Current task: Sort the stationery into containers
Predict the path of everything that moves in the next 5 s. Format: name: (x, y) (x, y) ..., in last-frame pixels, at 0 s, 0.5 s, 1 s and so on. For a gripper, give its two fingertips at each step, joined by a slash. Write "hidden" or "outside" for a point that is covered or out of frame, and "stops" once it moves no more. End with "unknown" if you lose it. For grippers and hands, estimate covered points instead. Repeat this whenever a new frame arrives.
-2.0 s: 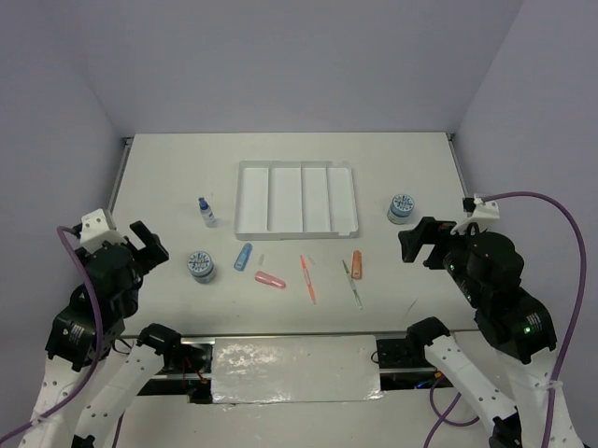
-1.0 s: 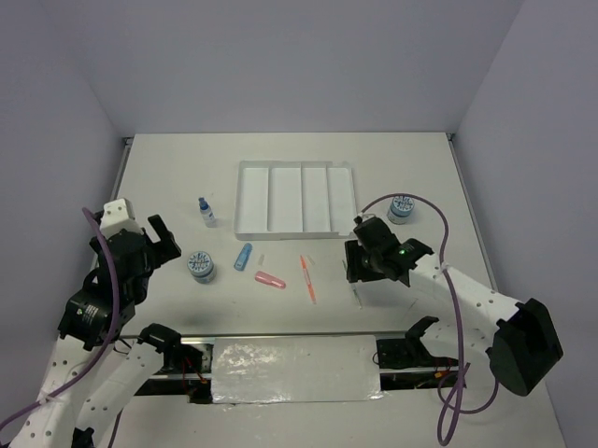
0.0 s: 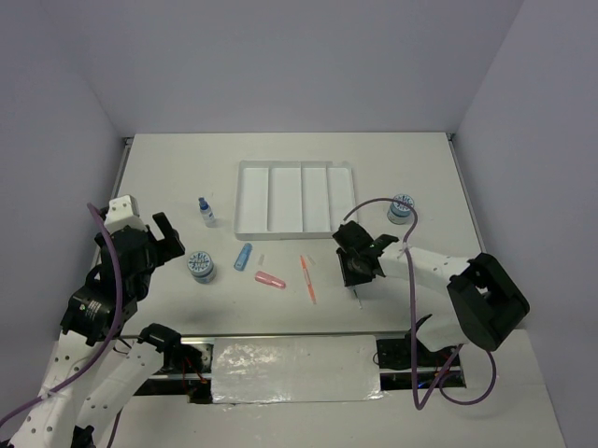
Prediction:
green pen: (352, 285) (342, 288) (349, 262) (356, 272) (356, 273) (355, 273) (336, 273) (299, 280) (290, 269) (288, 266) (288, 264)
clear greenish pen cap: (262, 259) (262, 259) (262, 259) (262, 259) (262, 259) (262, 259) (274, 232) (277, 220) (278, 222) (281, 224) (282, 227)
robot's left gripper: (139, 242)/(175, 231) (149, 241)/(184, 230) (239, 245)/(265, 242) (247, 253)/(268, 253) (253, 257)/(265, 257) (259, 257)/(261, 257) (270, 233)/(272, 233) (275, 217)/(277, 216) (275, 217)/(276, 217) (280, 219)/(281, 219) (281, 222)/(282, 222)
robot's right gripper: (346, 284)/(353, 282) (341, 286)/(341, 286) (352, 262)/(352, 262) (356, 270)/(356, 270) (356, 273)/(356, 273) (356, 273)/(356, 273) (338, 273)/(338, 273) (296, 281)/(296, 281) (289, 267)/(289, 267) stops

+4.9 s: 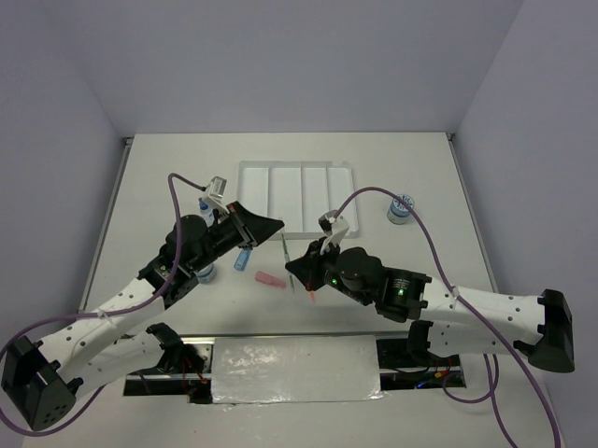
green pen: (288, 264) (288, 264) (288, 263) (289, 261) (286, 263) (285, 266) (284, 265) (284, 263) (283, 257) (282, 244) (279, 234)
clear greenish pen cap: (282, 227) (282, 227) (282, 227) (283, 227) (278, 227) (276, 225) (276, 226) (276, 227) (276, 225) (275, 217) (271, 208)
robot's left gripper: (280, 222)/(282, 222) (280, 222)/(282, 222) (280, 222)/(281, 222) (280, 222)/(282, 222) (276, 223)/(277, 222) (273, 220)/(275, 220) (273, 221)/(274, 221) (273, 223)/(274, 223) (273, 222)/(274, 222) (273, 215)/(275, 215) (269, 204)/(270, 204)
robot's right gripper: (288, 263)/(288, 263) (287, 264)/(287, 264) (288, 263)/(288, 263) (290, 259)/(290, 259) (286, 262)/(286, 262) (285, 265)/(285, 265) (285, 263)/(285, 263) (284, 261)/(284, 261) (282, 256)/(282, 256) (282, 242)/(282, 242) (277, 229)/(277, 229)

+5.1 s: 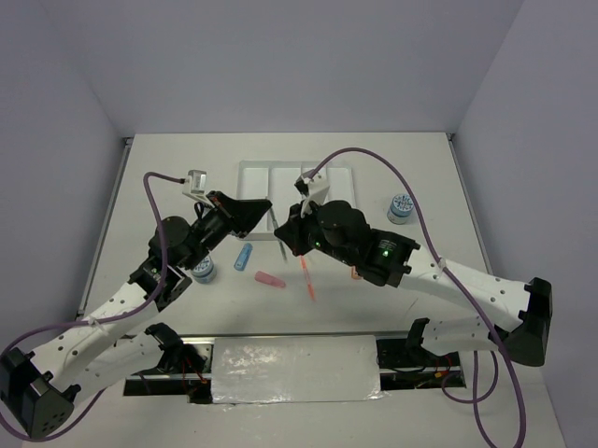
green pen: (278, 231) (270, 222) (271, 224) (272, 228) (273, 233) (273, 235) (271, 233) (266, 223) (267, 220) (264, 215) (301, 197)
clear greenish pen cap: (270, 205) (262, 192) (263, 193) (265, 198) (266, 204) (267, 207) (265, 205) (258, 195) (255, 193) (254, 189) (284, 180)
robot's left gripper: (269, 203)/(270, 204) (267, 209)/(276, 212) (271, 211)/(273, 212) (274, 222)/(275, 224) (266, 212)/(279, 231) (260, 190)/(273, 203) (272, 201)/(272, 202) (263, 187)/(264, 188) (261, 188)/(262, 188) (247, 190)/(269, 199) (173, 169)/(203, 167)
robot's right gripper: (277, 228)/(277, 228) (270, 221)/(270, 221) (270, 221)/(270, 221) (261, 244)/(265, 237) (264, 243)/(265, 241) (263, 248)/(264, 246) (264, 249)/(265, 247) (257, 231)/(259, 229) (261, 230)/(263, 229) (256, 224)/(258, 222) (307, 204)/(309, 203)

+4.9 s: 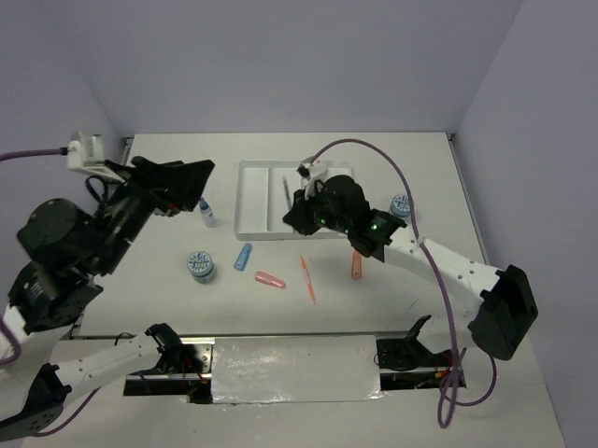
green pen: (289, 200) (350, 187) (341, 194) (340, 193) (343, 195) (350, 194) stops
orange pen: (307, 279) (307, 279) (307, 279) (307, 279) (307, 279) (307, 279) (314, 285) (359, 261) (376, 259) (376, 262) (373, 263)
clear greenish pen cap: (284, 180) hidden hidden hidden (341, 179) (348, 178) stops
robot's left gripper: (185, 162)/(214, 161) (175, 237)/(210, 241) (182, 246)/(216, 252) (176, 244)/(211, 246) (172, 245)/(208, 245) (176, 246)/(212, 246) (180, 245)/(215, 244) (251, 253)/(281, 244) (298, 252)/(317, 244) (299, 256)/(313, 250) (302, 258)/(313, 253)
robot's right gripper: (285, 217)/(287, 216) (350, 197)/(352, 197) (337, 190)/(355, 190) (310, 214)/(326, 210) (296, 270)/(307, 266) (302, 280)/(311, 276) (306, 289)/(306, 289) (357, 259)/(357, 259) (378, 259)/(378, 259) (376, 261)/(376, 261) (374, 263)/(374, 263)

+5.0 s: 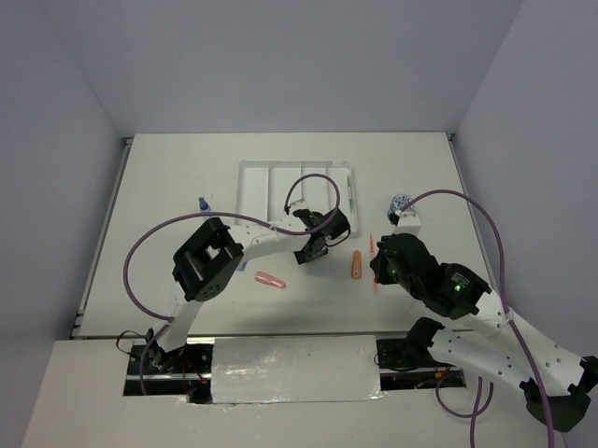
orange pen: (373, 263) (370, 265) (319, 287) (277, 291) (275, 283) (274, 276) stops
clear pinkish pen cap: (311, 260) hidden (280, 225) (259, 234) (260, 236) (263, 237) (264, 238) (264, 239) (259, 238) (259, 237) (263, 240)
robot's left gripper: (302, 258)/(313, 253) (308, 259)/(310, 258) (281, 222)/(282, 221) (257, 231)/(258, 231) (259, 232)/(260, 232) (261, 232)/(262, 232) (262, 234)/(263, 234) (262, 234)/(263, 234) (257, 233)/(258, 233) (257, 233)/(257, 233) (261, 236)/(262, 236)
robot's right gripper: (374, 263)/(374, 263) (370, 264)/(370, 264) (321, 286)/(321, 286) (275, 291)/(275, 291) (273, 278)/(273, 278) stops

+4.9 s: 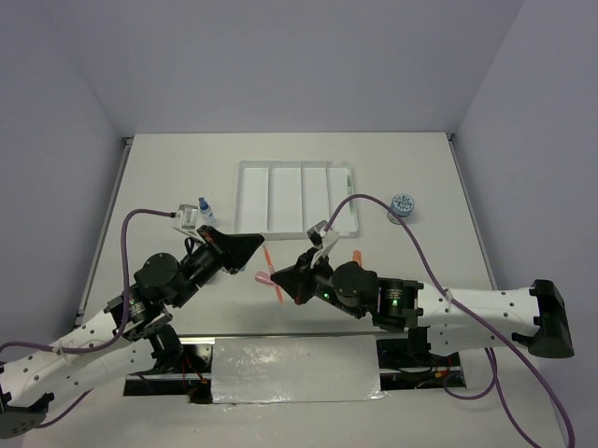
orange pen: (273, 275) (275, 271) (271, 261) (269, 258) (268, 256) (268, 254) (273, 261) (277, 259) (276, 259) (274, 260) (275, 255)
clear pinkish pen cap: (263, 240) (265, 241) (261, 231) (258, 230) (257, 228) (257, 225) (262, 234) (268, 231) (267, 232) (265, 233) (266, 227)
robot's left gripper: (261, 236)/(262, 236) (264, 237)/(265, 237) (262, 227)/(266, 228) (252, 223)/(266, 229) (265, 232)/(274, 237) (273, 237)/(276, 239) (280, 247)/(282, 250) (272, 232)/(287, 256) (259, 221)/(274, 236) (265, 226)/(269, 230) (271, 225)/(272, 227)
robot's right gripper: (273, 274)/(273, 274) (273, 266)/(273, 266) (271, 254)/(271, 254) (266, 252)/(266, 252) (266, 252)/(266, 252) (268, 250)/(268, 250) (262, 261)/(265, 257) (266, 260)/(268, 258) (265, 260)/(267, 258) (263, 264)/(264, 262) (267, 259)/(268, 256)

